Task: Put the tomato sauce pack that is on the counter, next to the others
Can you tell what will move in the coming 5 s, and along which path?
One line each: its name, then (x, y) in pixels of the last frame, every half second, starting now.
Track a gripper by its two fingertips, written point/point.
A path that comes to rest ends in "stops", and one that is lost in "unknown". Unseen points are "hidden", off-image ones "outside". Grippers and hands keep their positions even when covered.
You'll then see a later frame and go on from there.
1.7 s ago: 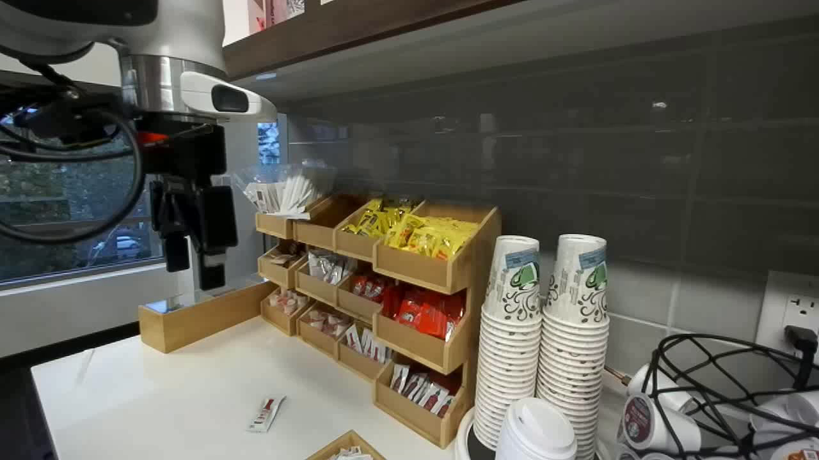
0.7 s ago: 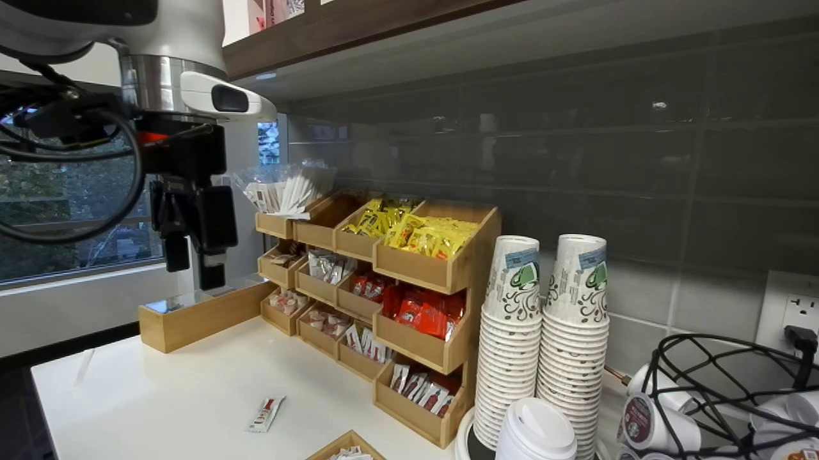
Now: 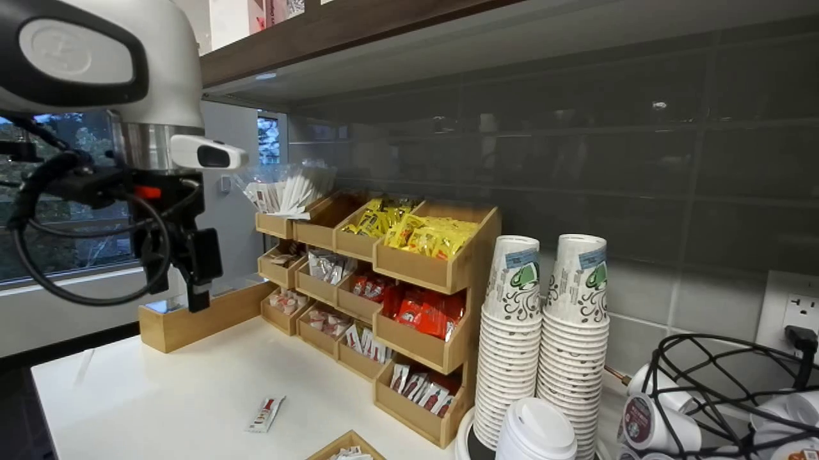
tomato sauce packet: (266, 413) (266, 413) (266, 413) (266, 413) (266, 413) (266, 413) (266, 413) (266, 413) (281, 405) (297, 396) (311, 388)
gripper: (200, 310)/(161, 294) (210, 342)/(164, 331) (233, 380)/(189, 368) (240, 393)/(196, 380) (247, 390)/(204, 378) (258, 397)/(217, 387) (270, 401)/(229, 392) (274, 406)/(245, 400) (268, 405)/(263, 404) (279, 403)/(279, 403) (327, 379)/(326, 379)

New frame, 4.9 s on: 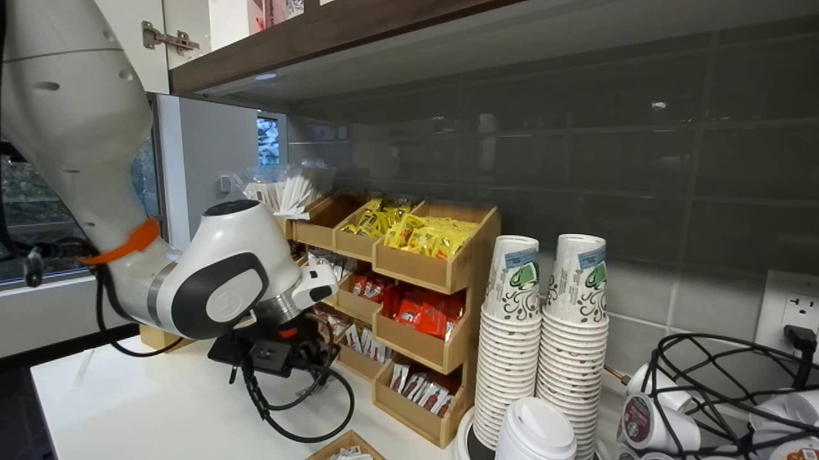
tomato sauce packet: (311, 388) (312, 382) (313, 376) (315, 368) (321, 357) (326, 348) (333, 345) (340, 341) stops
gripper: (321, 381)/(321, 381) (343, 379)/(342, 379) (334, 375)/(334, 375) (314, 362)/(313, 362) (319, 349)/(319, 349) (332, 341)/(332, 341) (340, 341)/(340, 340) (346, 333)/(345, 332) (350, 328)/(350, 328) (351, 327)/(351, 327) (351, 335)/(350, 334)

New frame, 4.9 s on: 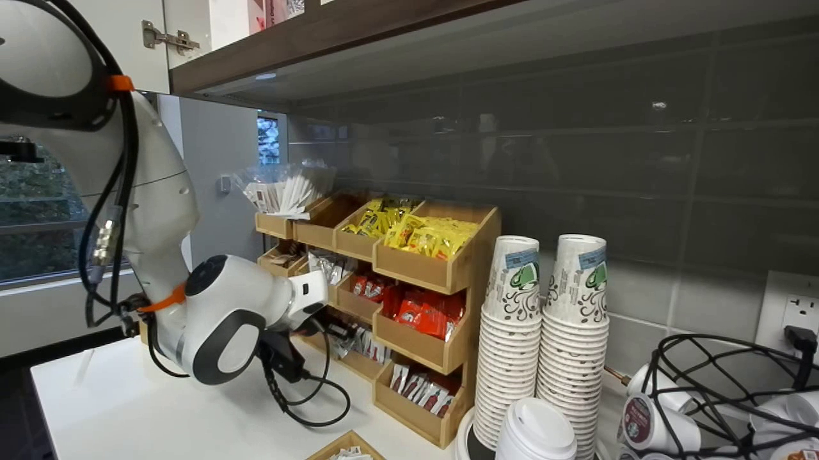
gripper: (352, 332)/(351, 332) (347, 341)/(347, 341) (347, 340)/(347, 339) (350, 325)/(350, 325) (355, 322)/(355, 322) (359, 320)/(359, 320) (361, 320)/(360, 320) (364, 321)/(364, 321) (363, 325)/(363, 325) (363, 326)/(361, 326) (369, 328)/(352, 324)

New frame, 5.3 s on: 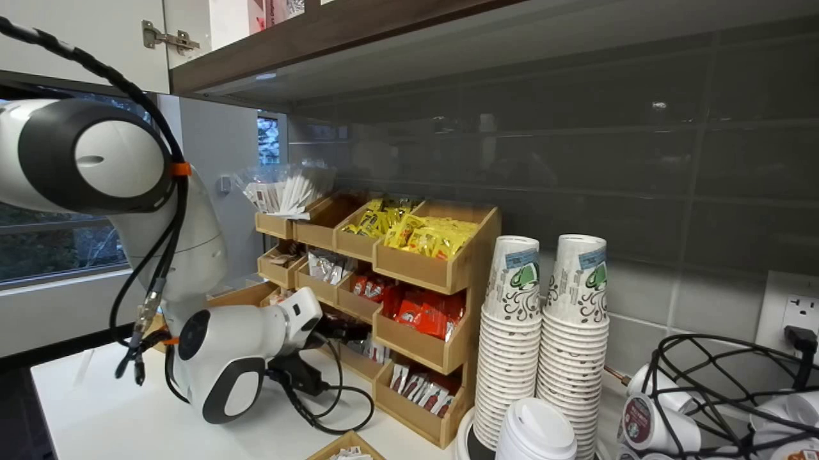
tomato sauce packet: (360, 340) (358, 340) (357, 340) (356, 341) (354, 341) (351, 343) (344, 346) (339, 348) (341, 350) (344, 351) (349, 348)
gripper: (370, 329)/(344, 324) (366, 329)/(339, 324) (365, 328)/(337, 323) (364, 333)/(336, 327) (359, 335)/(330, 329) (356, 337)/(326, 330) (343, 346)/(308, 344) (333, 355)/(296, 355) (337, 360)/(299, 359) (333, 368)/(312, 368) (336, 367)/(316, 367)

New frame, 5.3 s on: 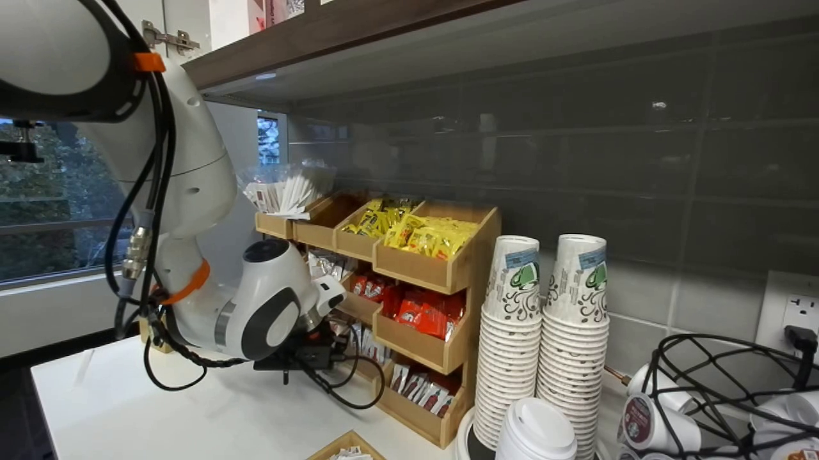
gripper: (331, 364)/(327, 364) (333, 356)/(333, 356) (333, 346)/(333, 346) (329, 347)/(329, 347) (333, 338)/(333, 338) (333, 341)/(333, 340) (338, 336)/(338, 336) (346, 333)/(345, 333) (351, 331)/(351, 331) (354, 324)/(353, 324) (354, 323)/(354, 322)

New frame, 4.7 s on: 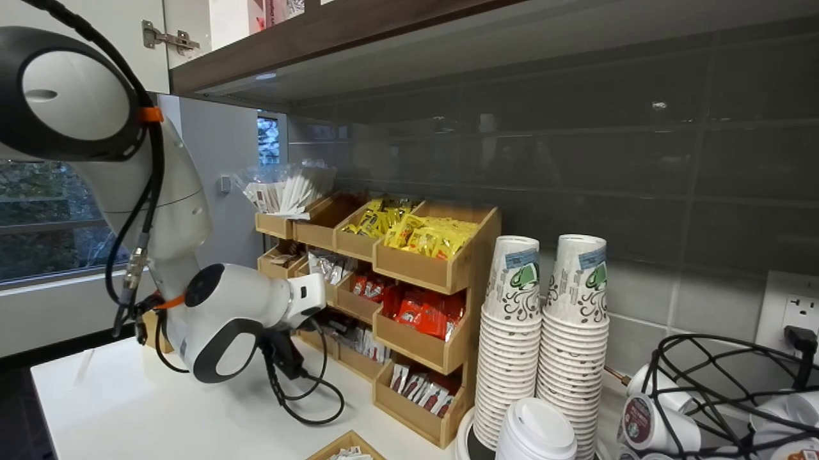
tomato sauce packet: (348, 337) (349, 337) (350, 337) (351, 337) (354, 338) (356, 339) (358, 341) (360, 344) (362, 348) stops
gripper: (353, 323)/(353, 323) (355, 323)/(355, 323) (357, 323)/(357, 323) (360, 325)/(360, 325) (362, 325)/(362, 325) (363, 326)/(363, 325) (364, 325)/(363, 325) (364, 325)/(363, 324) (372, 333)/(361, 322) (379, 341)/(359, 321) (377, 341)/(356, 321)

